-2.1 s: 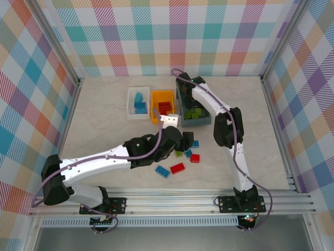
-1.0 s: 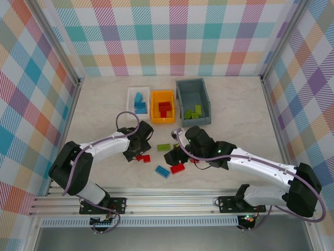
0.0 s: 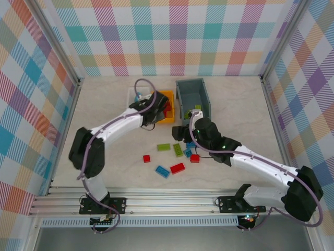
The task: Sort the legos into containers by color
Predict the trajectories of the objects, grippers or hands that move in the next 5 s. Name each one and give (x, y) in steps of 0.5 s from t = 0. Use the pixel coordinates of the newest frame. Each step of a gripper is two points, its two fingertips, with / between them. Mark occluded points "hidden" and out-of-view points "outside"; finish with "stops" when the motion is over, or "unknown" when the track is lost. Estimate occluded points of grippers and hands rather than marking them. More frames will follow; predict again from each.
long green lego brick: (178, 150) (178, 150) (178, 150) (178, 150) (178, 150) (178, 150) (179, 146) (187, 120) (193, 101) (193, 108) (193, 108)
robot's left gripper: (151, 117)/(156, 115) (158, 108)/(163, 107) (155, 107)/(166, 107) (143, 102)/(156, 98) (142, 150)/(154, 147) (142, 156)/(152, 152) (143, 154)/(154, 151) (164, 144)/(175, 143) (189, 131)/(202, 132) (185, 134)/(198, 135) (177, 146)/(190, 146)
robot's right gripper: (173, 128)/(186, 126) (175, 122)/(187, 122) (176, 122)/(187, 122) (184, 128)/(197, 126) (187, 139)/(199, 135) (173, 149)/(183, 146) (175, 150)/(180, 148) (185, 122)/(191, 121) (190, 98)/(195, 99) (186, 101)/(196, 102) (201, 97)/(212, 98)

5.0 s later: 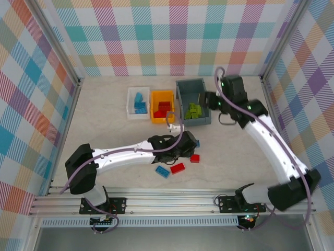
long blue lego brick: (162, 172) (162, 172) hidden hidden hidden hidden (142, 103) stops
robot's left gripper: (176, 146)/(189, 146) (157, 171)/(170, 164) (160, 171)/(166, 164) (159, 162)/(162, 159) (140, 106)/(143, 104) (140, 101)/(143, 101) (139, 102)/(146, 102) (133, 99)/(143, 98) (159, 138)/(171, 140) (161, 152)/(174, 154) (150, 134)/(165, 134)
robot's right gripper: (201, 98)/(212, 99) (187, 161)/(197, 157) (185, 161)/(194, 156) (182, 161)/(190, 156) (161, 147)/(170, 141) (154, 138)/(164, 132) (135, 127)/(146, 119) (153, 131)/(165, 125) (190, 154)/(204, 154) (192, 159)/(200, 159) (176, 133)/(184, 133)

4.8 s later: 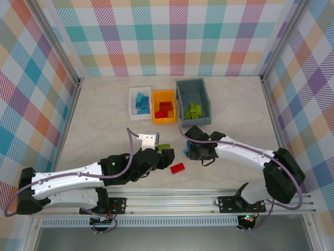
robot's left gripper: (158, 148)/(172, 150) (140, 119)/(155, 116) (145, 117)/(158, 113) (144, 123)/(157, 119) (139, 132)/(151, 128) (174, 152)/(187, 148) (183, 152)/(195, 148) (184, 152)/(189, 150) (157, 126)/(162, 123) (134, 104)/(139, 102) (135, 106)/(142, 104)
robot's right gripper: (193, 155)/(201, 154) (160, 112)/(167, 111) (162, 101)/(169, 100) (155, 98)/(164, 96) (165, 92)/(174, 90) (198, 148)/(212, 142) (205, 157)/(217, 151) (203, 155)/(215, 150) (181, 154)/(191, 146) (149, 138)/(162, 128) (145, 135)/(159, 126)

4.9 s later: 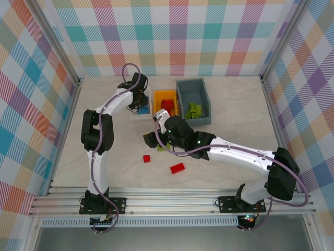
long green lego brick: (163, 147) hidden hidden hidden hidden hidden hidden hidden hidden hidden (185, 102)
robot's left gripper: (135, 105)/(141, 103) (132, 102)/(142, 99) (128, 123)/(139, 118) (118, 140)/(127, 134) (118, 142)/(127, 136) (144, 132)/(153, 127) (187, 121)/(197, 120) (189, 124)/(201, 124) (179, 125)/(190, 125) (140, 147)/(154, 145) (142, 159)/(152, 158)
robot's right gripper: (145, 135)/(158, 126) (150, 135)/(164, 128) (164, 152)/(174, 141) (161, 152)/(168, 141) (164, 147)/(167, 142) (182, 116)/(187, 113) (192, 101)/(197, 101) (186, 103)/(193, 104) (189, 95)/(197, 96) (175, 149)/(185, 141) (169, 173)/(178, 164)

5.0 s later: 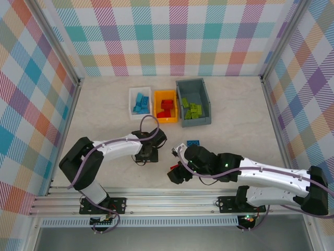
robot's left gripper: (142, 159)/(152, 158) (148, 148)/(154, 147) (160, 108)/(165, 108) (158, 96)/(163, 95) (157, 98)/(166, 97) (160, 95)/(170, 94) (163, 138)/(173, 136) (171, 144)/(180, 139) (119, 136)/(129, 129) (105, 139)/(115, 132) (108, 140)/(119, 134)
robot's right gripper: (169, 173)/(178, 164) (173, 161)/(184, 153) (180, 128)/(192, 125) (167, 119)/(180, 117) (168, 117)/(180, 115) (187, 130)/(201, 128) (194, 140)/(208, 138) (195, 150)/(207, 146) (180, 177)/(191, 164) (176, 166)/(185, 156) (176, 161)/(180, 157)

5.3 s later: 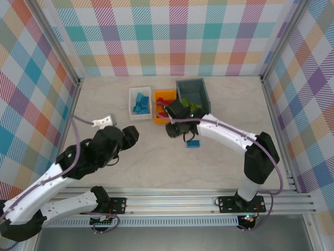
long blue lego brick: (193, 144) (193, 144) (193, 144) (193, 144) (193, 144) hidden hidden hidden hidden hidden (141, 106)
robot's left gripper: (123, 134)/(134, 129) (130, 122)/(138, 114) (131, 123)/(139, 116) (132, 124)/(140, 117) (161, 125)/(173, 124) (189, 137)/(196, 147) (192, 136)/(197, 147) (191, 142)/(194, 146) (155, 111)/(160, 112) (137, 102)/(142, 102) (134, 101)/(142, 100)
robot's right gripper: (170, 131)/(175, 129) (163, 112)/(168, 110) (164, 110)/(169, 108) (160, 108)/(170, 104) (184, 108)/(196, 106) (209, 147)/(222, 147) (216, 156)/(229, 158) (215, 155)/(227, 157) (188, 148)/(199, 144) (153, 132)/(165, 126) (147, 125)/(159, 119)

